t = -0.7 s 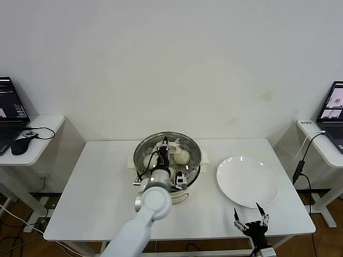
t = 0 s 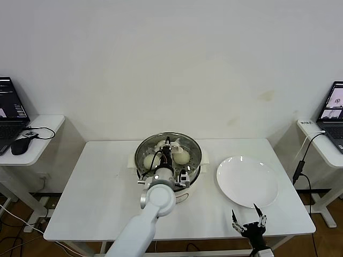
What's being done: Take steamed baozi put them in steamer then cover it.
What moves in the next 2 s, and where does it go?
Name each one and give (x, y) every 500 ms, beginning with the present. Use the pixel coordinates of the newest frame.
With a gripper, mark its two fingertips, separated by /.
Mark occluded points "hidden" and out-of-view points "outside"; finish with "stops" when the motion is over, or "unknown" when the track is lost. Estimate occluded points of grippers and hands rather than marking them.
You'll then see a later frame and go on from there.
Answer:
robot's left gripper: (170, 137)/(170, 138) (169, 137)/(169, 138) (168, 136)/(169, 142) (160, 137)/(165, 153) (117, 158)/(136, 172)

